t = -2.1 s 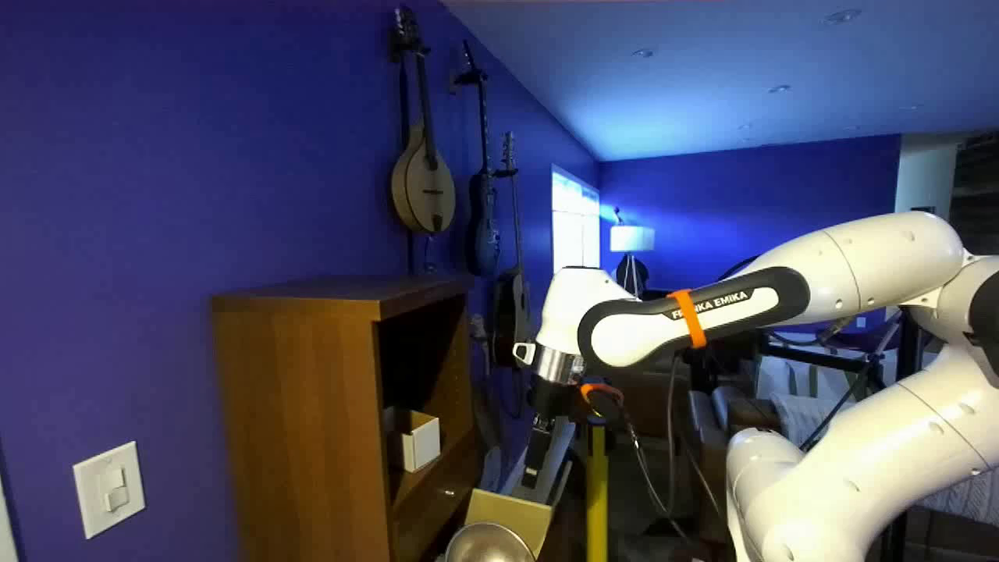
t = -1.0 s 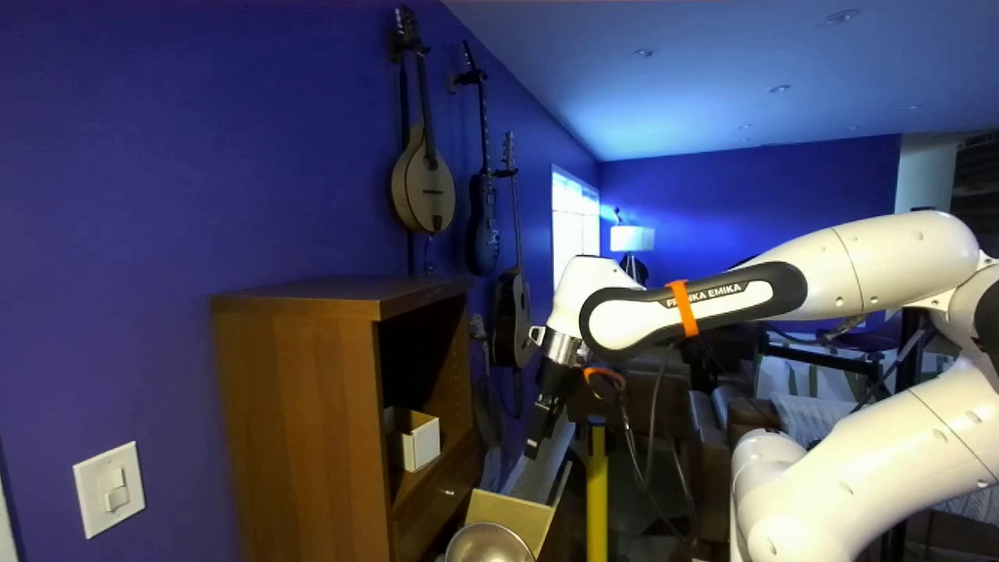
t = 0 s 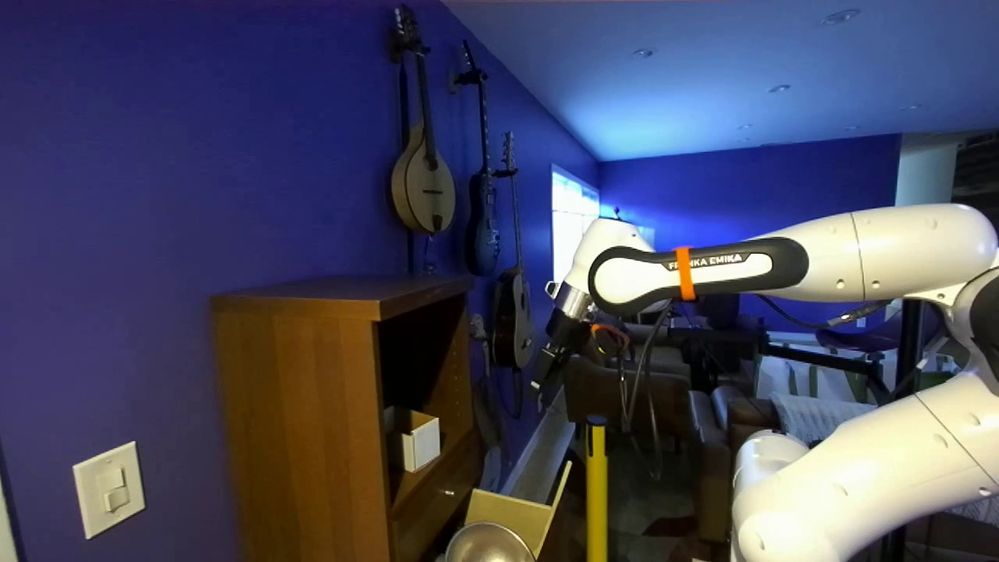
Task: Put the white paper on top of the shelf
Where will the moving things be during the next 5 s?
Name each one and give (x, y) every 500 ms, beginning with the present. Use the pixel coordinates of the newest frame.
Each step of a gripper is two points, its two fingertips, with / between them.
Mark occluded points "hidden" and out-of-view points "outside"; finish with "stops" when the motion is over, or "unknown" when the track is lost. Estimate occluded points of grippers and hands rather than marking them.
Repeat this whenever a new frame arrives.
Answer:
gripper: (549, 383)/(533, 396) (514, 425)/(490, 442) (493, 443)/(464, 460) (489, 424)/(460, 438) (489, 423)/(462, 437) (530, 453)/(506, 471) (572, 503)/(545, 521) (565, 519)/(536, 537) outside (487, 560)/outside outside

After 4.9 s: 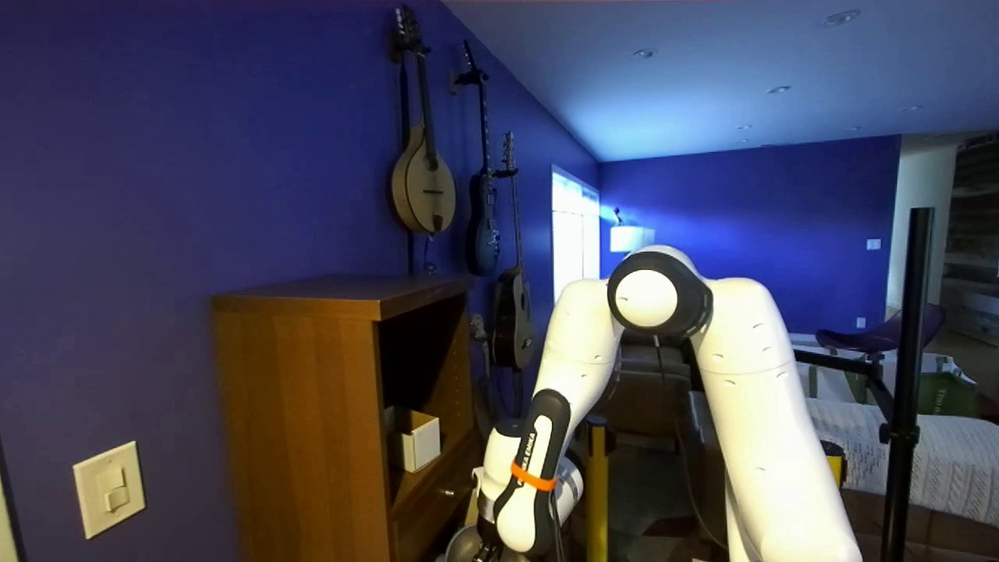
gripper: (494, 559)/outside outside outside (465, 557)/(464, 559) (491, 547)/outside (489, 552)/outside (495, 559)/outside outside outside outside (461, 548)/(460, 548)

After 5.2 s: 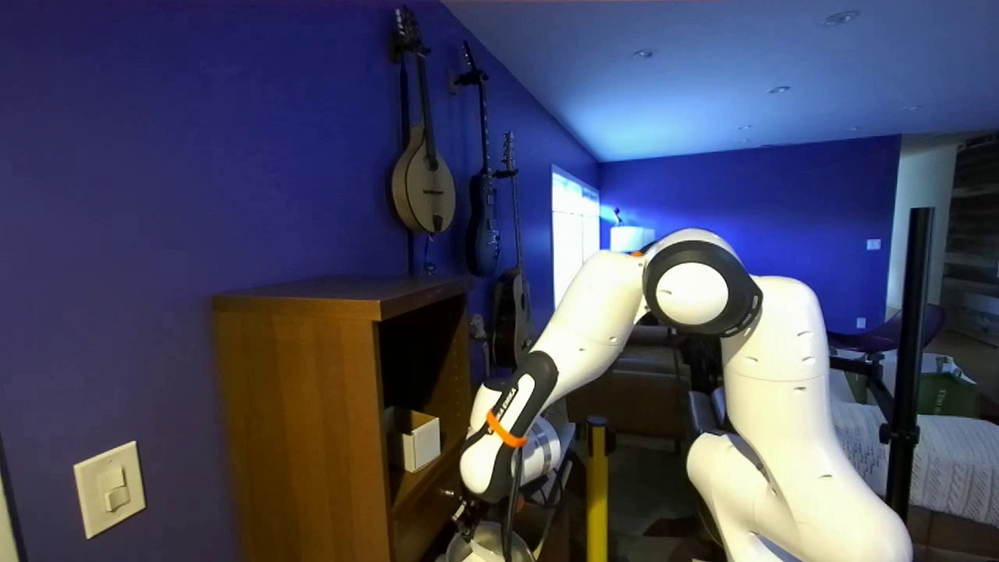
folded white paper: (484, 550) (484, 498) (484, 446) (486, 406) (483, 372) (479, 320) (485, 280) (486, 252) (426, 259) (405, 263) (402, 272)
gripper: (466, 537)/(466, 538) (452, 486)/(452, 486) (470, 424)/(470, 424) (483, 388)/(483, 388) (485, 348)/(484, 348) (490, 298)/(489, 298) (502, 261)/(501, 261) (506, 236)/(506, 236) (439, 237)/(439, 237) (406, 245)/(404, 242) (464, 243)/(452, 225)

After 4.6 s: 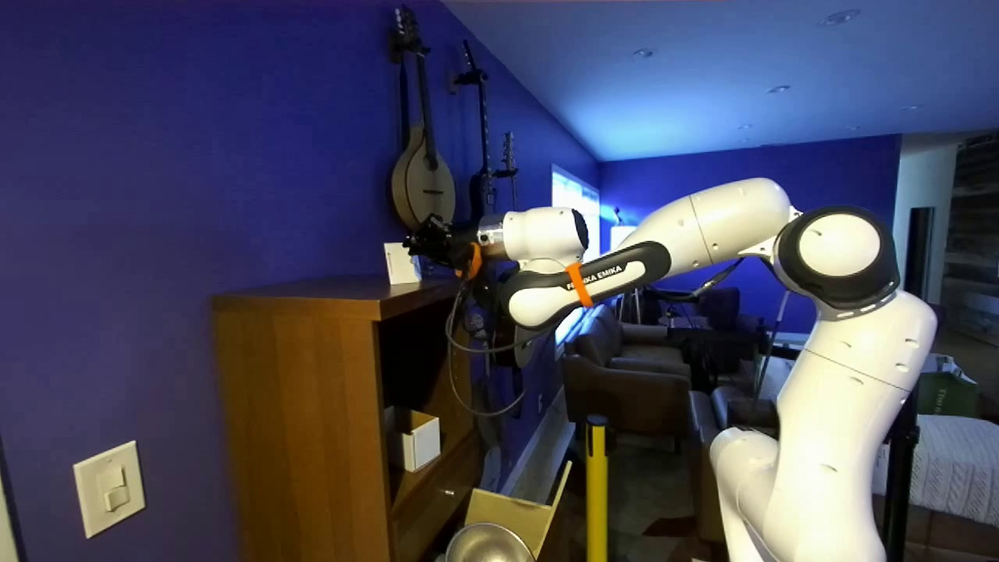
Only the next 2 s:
gripper: (412, 249)/(407, 243) (479, 240)/(466, 220) (520, 263)/(494, 249) (526, 308)/(498, 301) (525, 364)/(499, 358)

